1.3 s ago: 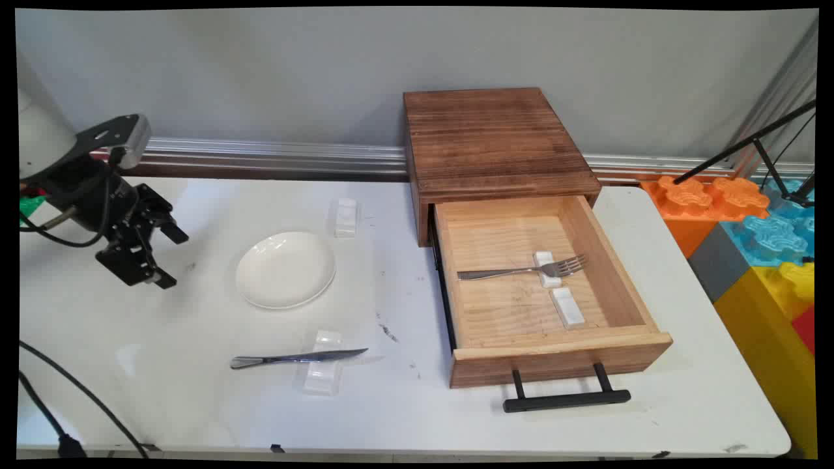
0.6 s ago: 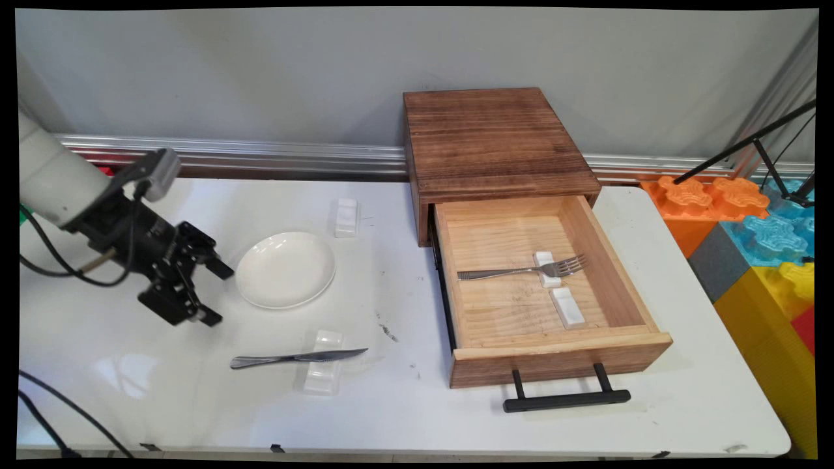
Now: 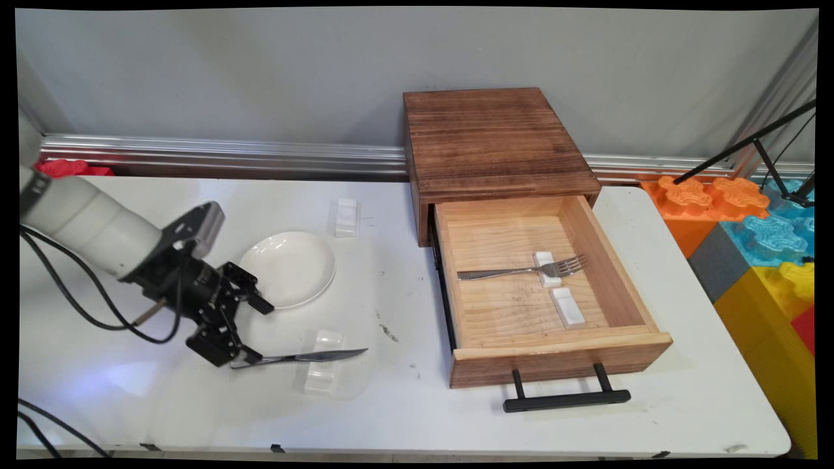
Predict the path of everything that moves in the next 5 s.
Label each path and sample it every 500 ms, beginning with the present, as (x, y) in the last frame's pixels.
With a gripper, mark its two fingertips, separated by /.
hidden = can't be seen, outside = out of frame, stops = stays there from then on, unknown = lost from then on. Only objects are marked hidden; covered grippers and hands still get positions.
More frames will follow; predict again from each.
silver table knife: (298, 357) (298, 357) (298, 358) (298, 359) (296, 359) (291, 345) (304, 316) (336, 274) (391, 231) (446, 215) (496, 212)
black robot gripper: (258, 358)/(271, 310) (276, 374)/(289, 324) (287, 379)/(298, 337) (293, 374)/(300, 348) (297, 368)/(300, 357) (291, 353)/(294, 341) (304, 325)/(307, 314) (340, 284)/(340, 272) (396, 242)/(394, 229) (452, 226)/(448, 214) (502, 223)/(497, 212)

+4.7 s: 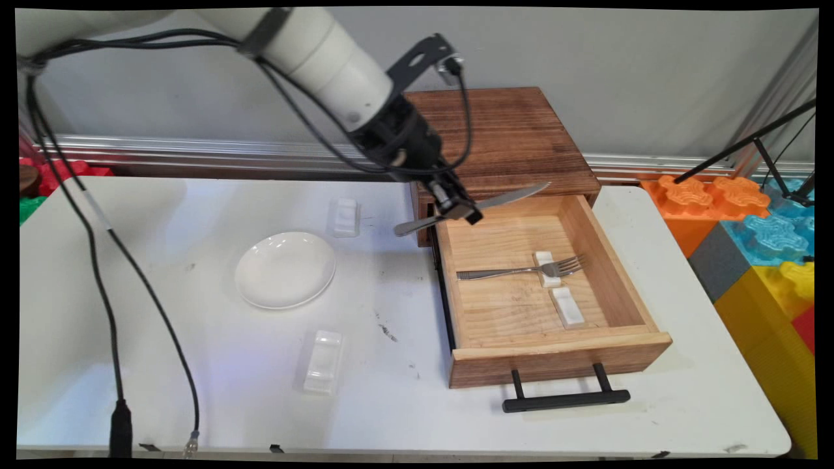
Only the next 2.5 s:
silver table knife: (472, 207) (515, 218) (543, 242) (547, 267) (545, 288) (538, 302)
black robot gripper: (478, 219)/(473, 207) (522, 228)/(516, 218) (547, 253)/(542, 242) (551, 276)/(547, 266) (547, 297)/(544, 287) (540, 311)/(537, 301)

